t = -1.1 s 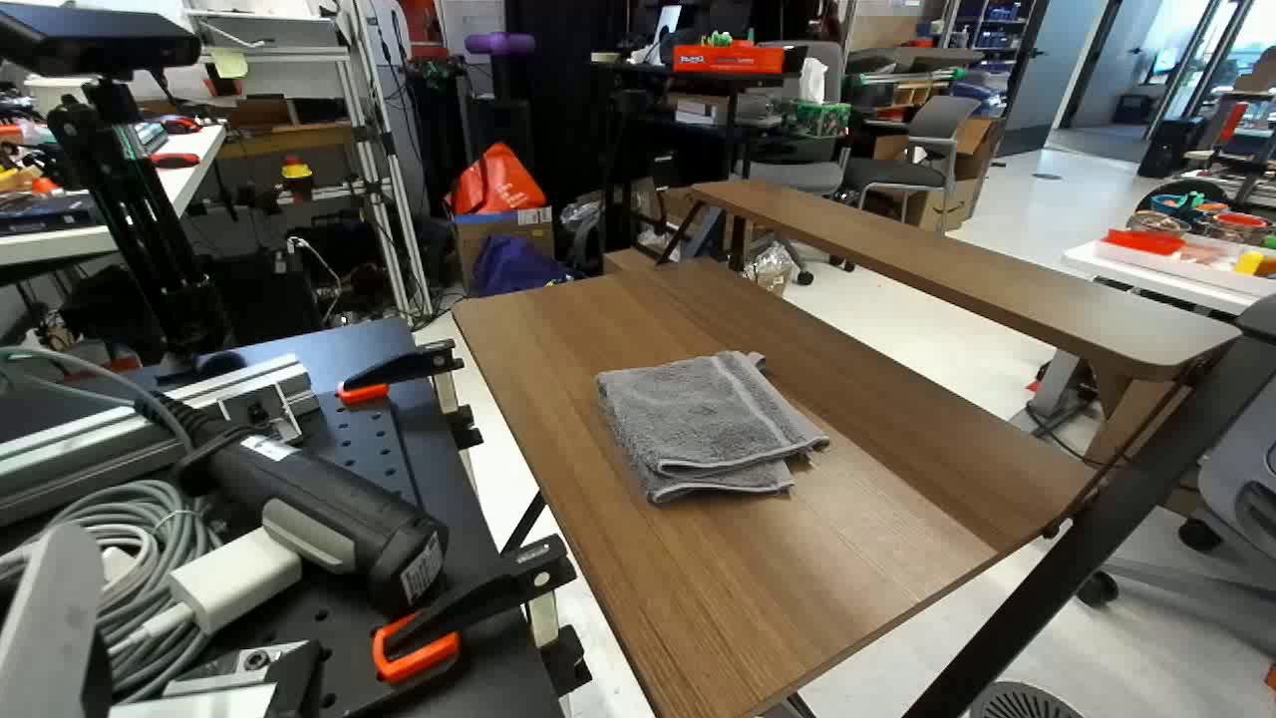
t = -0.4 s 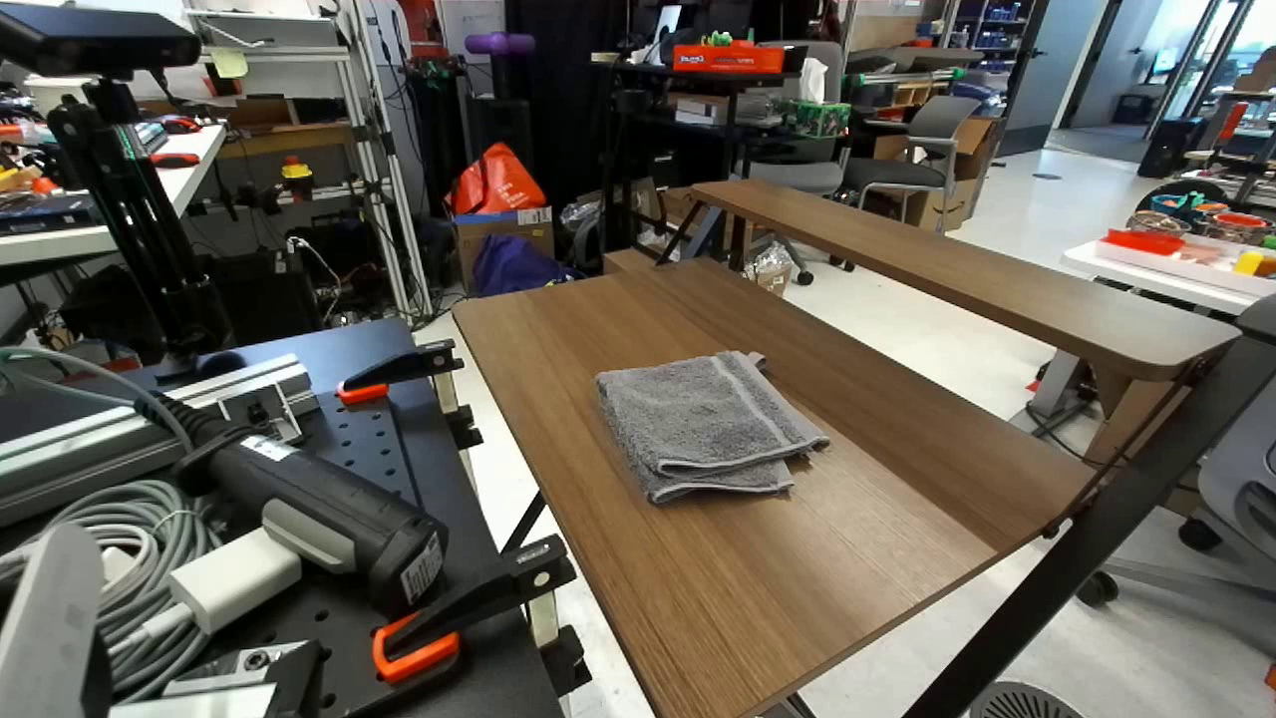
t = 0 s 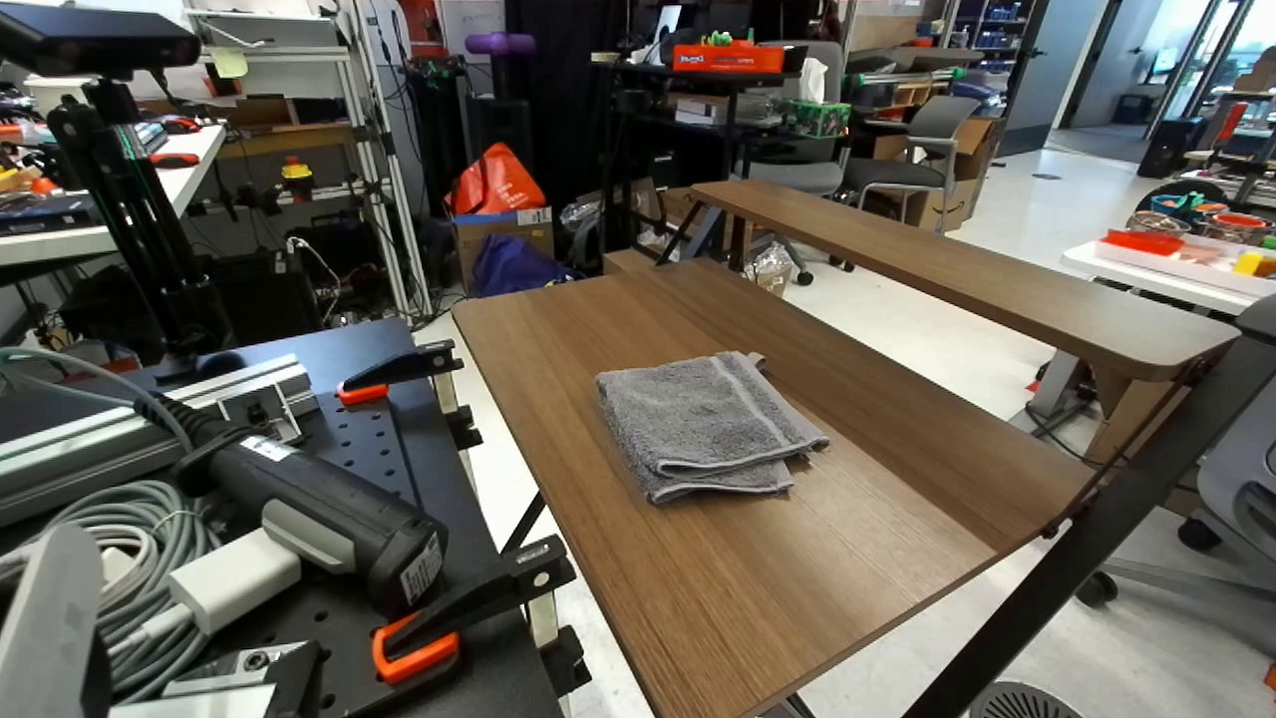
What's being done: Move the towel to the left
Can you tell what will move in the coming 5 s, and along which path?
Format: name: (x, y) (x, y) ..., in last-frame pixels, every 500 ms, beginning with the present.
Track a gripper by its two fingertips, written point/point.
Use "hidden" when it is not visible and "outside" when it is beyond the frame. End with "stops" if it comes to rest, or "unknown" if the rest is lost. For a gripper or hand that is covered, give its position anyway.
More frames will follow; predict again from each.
gray folded towel: (704, 423) (704, 423) (704, 423) (704, 423) (704, 423) (706, 423) (709, 410) (710, 390) (684, 361) (650, 339) (640, 331)
gripper: outside (699, 162)/(658, 142) (707, 290)/(678, 257) (712, 395)/(690, 349) (731, 445)/(715, 396) (727, 442)/(713, 397) (745, 442)/(727, 398) (744, 416)/(721, 378) (721, 383)/(695, 350) (685, 369)/(659, 341) (669, 354)/(642, 330)

